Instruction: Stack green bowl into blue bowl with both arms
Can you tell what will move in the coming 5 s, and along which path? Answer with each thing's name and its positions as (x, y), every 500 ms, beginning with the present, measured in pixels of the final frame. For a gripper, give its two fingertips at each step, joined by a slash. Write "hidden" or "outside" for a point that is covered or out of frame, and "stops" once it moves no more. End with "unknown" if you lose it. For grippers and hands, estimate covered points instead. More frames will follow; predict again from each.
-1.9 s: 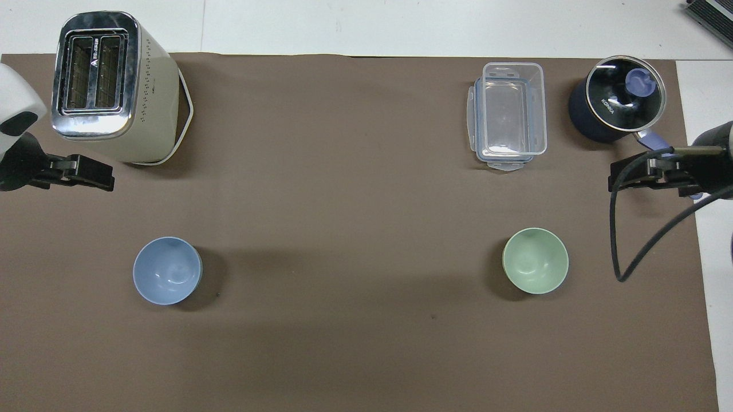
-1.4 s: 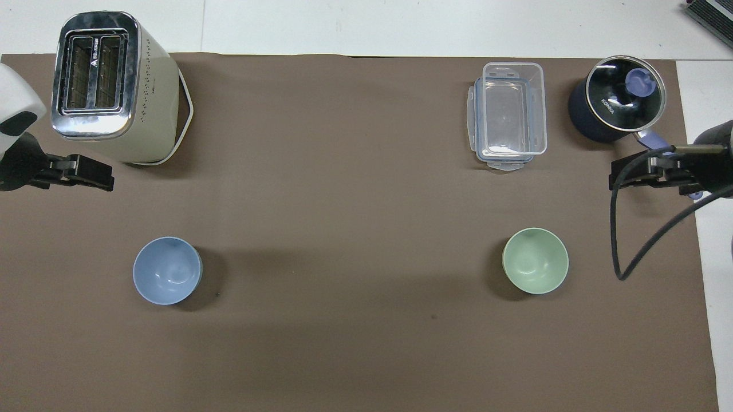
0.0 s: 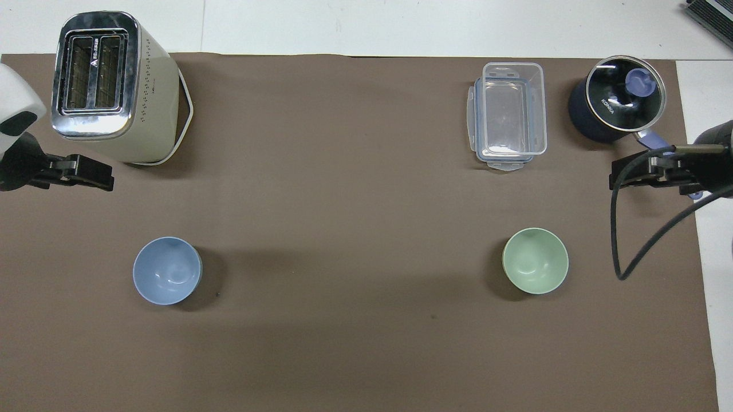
blue bowl: (166, 270) (166, 270) (166, 270) (166, 270) (166, 270) (172, 271) (177, 260) (177, 252) (175, 231) (267, 236) (329, 252)
robot's left gripper: (104, 181)/(43, 180) (104, 181)/(43, 180) (109, 193)/(51, 194) (134, 218)/(83, 220) (165, 243)/(121, 245) (168, 254)/(142, 255) (158, 251)/(154, 251) (134, 230)/(129, 230) (174, 225)/(170, 225) (273, 232)/(268, 232) (308, 245)/(304, 245)

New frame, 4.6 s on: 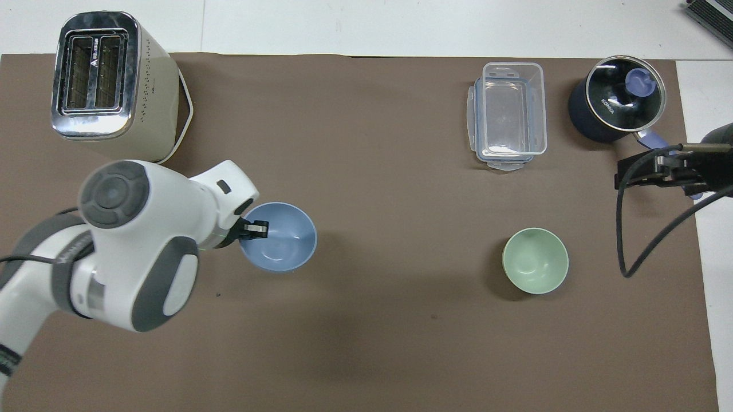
blue bowl: (278, 237) (336, 254) (328, 266) stops
green bowl: (535, 261) (535, 261) (535, 261) (535, 261) (535, 261) (535, 261) (535, 261) (535, 261) (535, 261) (533, 260) (510, 258)
robot's left gripper: (283, 235)/(279, 235) (310, 245)/(303, 245) (324, 233)/(284, 236) (283, 198)/(234, 207) (211, 169)/(154, 173) (115, 168)/(56, 170) (97, 183)/(36, 183) stops
robot's right gripper: (685, 184)/(620, 180) (686, 184)/(620, 180) (686, 184)/(620, 180) (686, 184)/(620, 180) (684, 185)/(619, 180) (648, 198)/(589, 195) (598, 231)/(551, 228) (588, 253)/(546, 250) (580, 257)/(543, 255) (560, 257)/(557, 257) (553, 259)/(550, 258)

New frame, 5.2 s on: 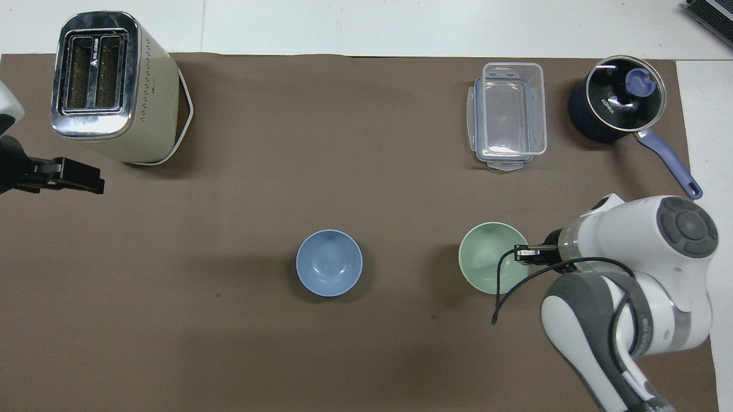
green bowl: (495, 257) (403, 267) (346, 270) (328, 268) stops
robot's right gripper: (529, 256)/(527, 256) (436, 266)/(433, 266) (377, 270)/(374, 270) (364, 268)/(362, 268) (363, 266)/(361, 266) (364, 265)/(362, 265) (375, 256)/(353, 254) (472, 218)/(424, 210) (632, 174)/(572, 166) (681, 167)/(613, 158) (674, 182)/(607, 173)

